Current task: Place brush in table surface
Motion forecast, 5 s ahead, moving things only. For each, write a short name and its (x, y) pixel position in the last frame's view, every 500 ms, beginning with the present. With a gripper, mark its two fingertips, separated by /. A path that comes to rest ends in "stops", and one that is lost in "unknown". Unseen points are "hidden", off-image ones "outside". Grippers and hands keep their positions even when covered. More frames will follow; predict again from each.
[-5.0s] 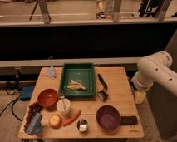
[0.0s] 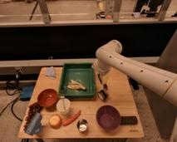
robot's right gripper: (102, 84)/(92, 69) (100, 84)/(90, 69) (99, 82)/(88, 68) (107, 79)/(92, 70) (111, 79)/(95, 76) (115, 81)/(98, 80) (117, 83)/(101, 82) (117, 85)/(101, 84) (116, 85)/(100, 85) (114, 86)/(98, 86) (114, 87)/(98, 87)

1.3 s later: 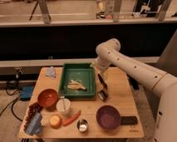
robot's right gripper: (103, 81)/(90, 68) (112, 78)/(95, 73) (113, 81)/(97, 80) (117, 82)/(101, 81) (118, 85)/(101, 83) (116, 85)/(100, 84) (113, 86)/(97, 86) (116, 87)/(100, 87) (114, 88)/(98, 88) (113, 89)/(97, 89) (112, 90)/(97, 90)

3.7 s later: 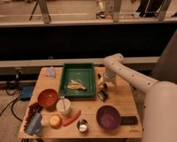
robot's right gripper: (114, 87)/(98, 87) (114, 88)/(99, 89) (114, 89)/(98, 90) (113, 90)/(97, 91) (112, 91)/(96, 92) (109, 92)/(98, 93) (105, 91)/(103, 91) (107, 89)/(102, 89) stops

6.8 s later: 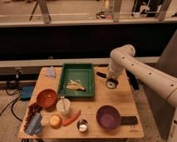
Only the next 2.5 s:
black-handled dish brush: (108, 80) (110, 77) (110, 74) (109, 74) (111, 78) (113, 82)
robot's right gripper: (109, 81)/(108, 81) (112, 78)/(111, 78) (112, 75)/(111, 75) (111, 75)/(110, 75) (113, 79)/(112, 79) (115, 84)/(115, 84)

